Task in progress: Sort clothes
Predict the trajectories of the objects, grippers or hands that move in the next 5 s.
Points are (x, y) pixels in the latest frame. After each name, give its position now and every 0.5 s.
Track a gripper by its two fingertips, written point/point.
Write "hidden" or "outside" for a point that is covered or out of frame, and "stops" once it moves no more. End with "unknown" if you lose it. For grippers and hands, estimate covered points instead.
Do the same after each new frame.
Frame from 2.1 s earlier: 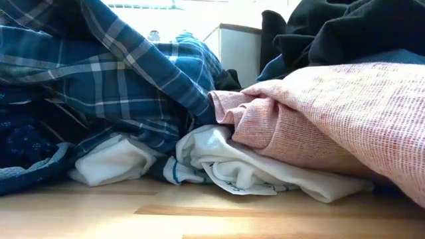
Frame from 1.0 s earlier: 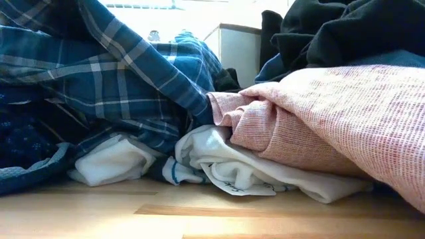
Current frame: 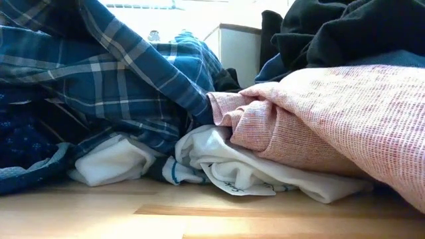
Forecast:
navy dotted garment: (28, 141) (29, 142) (34, 144) (36, 146) (33, 148) (29, 152) (28, 154) stops
blue plaid shirt: (110, 74) (111, 74) (113, 76) (112, 78) (109, 79) (106, 81) (106, 82) (106, 82) (106, 82) (105, 83) (103, 85)
white sock: (114, 161) (115, 162) (116, 162) (114, 162) (110, 164) (105, 166) (103, 167) (101, 167) (101, 167) stops

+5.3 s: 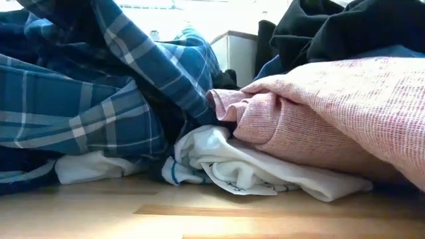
navy dotted garment: (28, 158) (28, 158) (28, 157) (28, 158) (27, 160) (34, 163) (38, 165) (37, 134) (40, 67) (38, 52) (35, 52)
blue plaid shirt: (102, 86) (102, 86) (101, 86) (99, 87) (97, 88) (99, 90) (101, 91) (113, 78) (132, 78) (133, 80) (128, 82)
black garment: (345, 37) (345, 37) (345, 37) (345, 37) (345, 37) (345, 37) (345, 37) (345, 37) (345, 37) (339, 44) (332, 53)
pink woven cloth: (338, 118) (338, 118) (338, 118) (338, 118) (338, 118) (338, 118) (338, 118) (338, 118) (339, 118) (337, 130) (333, 146)
white cloth with black lettering: (259, 167) (259, 167) (259, 167) (259, 167) (259, 167) (259, 167) (259, 167) (259, 166) (258, 165) (254, 167) (249, 168)
white sock: (96, 167) (96, 167) (96, 167) (96, 167) (96, 167) (108, 167) (113, 167) (108, 163) (108, 159) stops

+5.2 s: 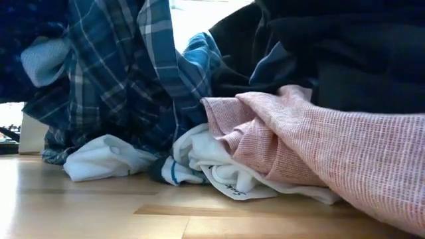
navy dotted garment: (33, 52) (32, 65) (34, 64) (39, 61) (50, 50) (59, 45) (63, 50) (64, 54) (66, 55) (68, 56) (84, 44)
blue plaid shirt: (126, 83) (123, 85) (117, 89) (113, 90) (111, 84) (118, 80) (130, 80) (131, 80) (134, 79) (134, 76) (108, 78)
black garment: (329, 56) (319, 58) (286, 63) (258, 69) (250, 84) (256, 100) (264, 120) (251, 136) (250, 137) (256, 142) (266, 152)
pink woven cloth: (332, 153) (332, 157) (336, 162) (340, 166) (348, 167) (369, 161) (403, 157) (413, 165) (412, 165) (415, 169) hidden
white cloth with black lettering: (247, 169) (247, 169) (247, 169) (249, 170) (257, 172) (296, 175) (360, 182) (379, 185) (378, 185) (384, 186) hidden
white sock with teal stripe: (183, 172) (183, 172) (183, 172) (184, 172) (191, 173) (196, 173) hidden hidden hidden hidden hidden
fabric bin with brown trim: hidden (250, 78) hidden hidden hidden hidden (254, 83) (258, 83) (258, 83) (260, 83) (272, 83)
right gripper: outside outside outside outside outside (190, 105)/(205, 108) (210, 68)/(224, 72) (195, 36)/(209, 41) (174, 96)/(193, 100) (203, 113)/(220, 116) (227, 110)/(246, 113)

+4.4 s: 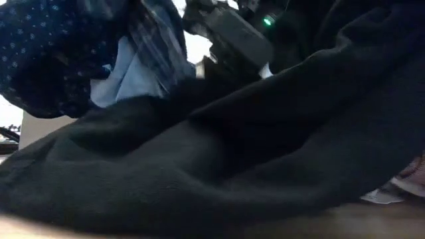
navy dotted garment: (66, 56) (78, 48) (102, 30) (115, 28) (126, 17) hidden hidden hidden hidden hidden hidden
blue plaid shirt: (139, 76) (112, 76) (97, 86) (100, 83) stops
black garment: (252, 139) (266, 151) (266, 156) stops
fabric bin with brown trim: (258, 83) (271, 83) (278, 83) stops
left gripper: outside outside outside outside outside outside (96, 30)/(110, 30) (103, 29)/(121, 29) (104, 28)/(136, 28) (102, 23)/(138, 24) (101, 15)/(131, 18)
right gripper: (196, 110)/(212, 113) (226, 116)/(244, 120) (233, 72)/(253, 75) (245, 6)/(252, 9) (214, 38)/(222, 37) (211, 44)/(219, 43) (208, 49)/(216, 50) (207, 53)/(216, 55) stops

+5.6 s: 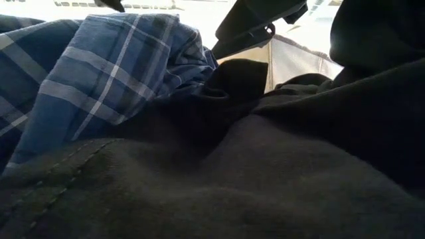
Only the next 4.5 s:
blue plaid shirt: (100, 83) (99, 83) (99, 83) (95, 87) (86, 95) (78, 104) (68, 117) (72, 85) (102, 44) (116, 41)
black garment: (266, 156) (266, 156) (266, 156) (265, 157) (264, 158) (263, 159) (262, 162) (257, 152) (253, 133) (252, 133)
left gripper: (100, 5)/(123, 11) (86, 15)/(131, 21) (72, 24)/(138, 31) (65, 39)/(144, 45) (68, 60)/(146, 65) (72, 82)/(149, 86) (71, 76)/(139, 92) (67, 46)/(94, 53) (72, 11)/(86, 14) (70, 12)/(83, 10)
right gripper: (209, 56)/(218, 58) (204, 56)/(214, 61) (199, 56)/(211, 65) (191, 63)/(207, 74) (180, 78)/(200, 93) (168, 93)/(194, 112) (163, 120)/(195, 137) (173, 86)/(201, 100) (203, 34)/(221, 42) (209, 17)/(226, 23)

